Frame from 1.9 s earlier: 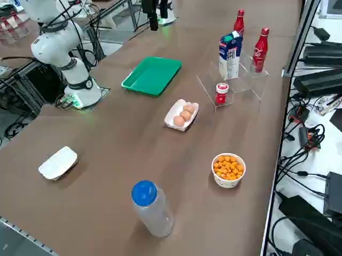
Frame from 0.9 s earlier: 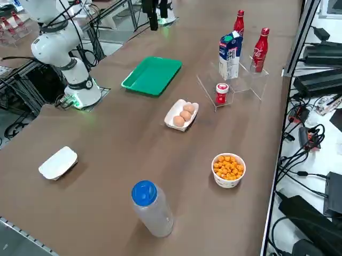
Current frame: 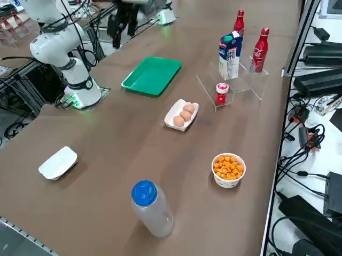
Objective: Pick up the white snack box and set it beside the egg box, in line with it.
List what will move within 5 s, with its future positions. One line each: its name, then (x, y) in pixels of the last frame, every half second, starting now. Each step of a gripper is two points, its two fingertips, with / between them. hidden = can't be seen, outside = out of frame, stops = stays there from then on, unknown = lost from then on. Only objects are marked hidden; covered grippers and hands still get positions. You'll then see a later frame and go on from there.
white snack box: (58, 163) (58, 163) (58, 163) (58, 163) (58, 163) (58, 163) (58, 161) (57, 157) (57, 153) (94, 145) (130, 138)
gripper: (116, 48)/(131, 36) (91, 91)/(110, 79) (65, 133)/(84, 120) (66, 156)/(83, 142) (66, 160)/(82, 147) (69, 158)/(77, 152) (73, 156)/(73, 155) (71, 153)/(71, 153) (69, 136)/(69, 136) (109, 107)/(110, 107) (154, 109)/(154, 109)

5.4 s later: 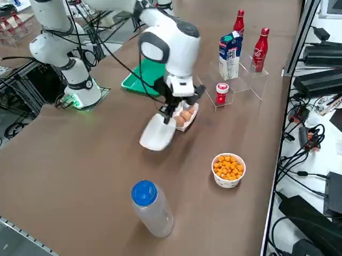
white snack box: (158, 132) (160, 138) (162, 145) stops
gripper: (168, 122)/(168, 122) (174, 131)/(174, 131) (171, 135)/(171, 135) (168, 137)/(168, 137) (168, 137)/(168, 137) (169, 137)/(169, 136) (167, 139)/(171, 134) (167, 137)/(176, 125) (171, 103)/(184, 90) (170, 54)/(185, 40) (159, 21)/(170, 8)

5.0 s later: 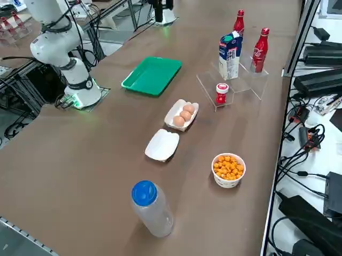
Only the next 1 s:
gripper: (159, 21)/(170, 8) (154, 31)/(164, 19) (153, 34)/(164, 22)

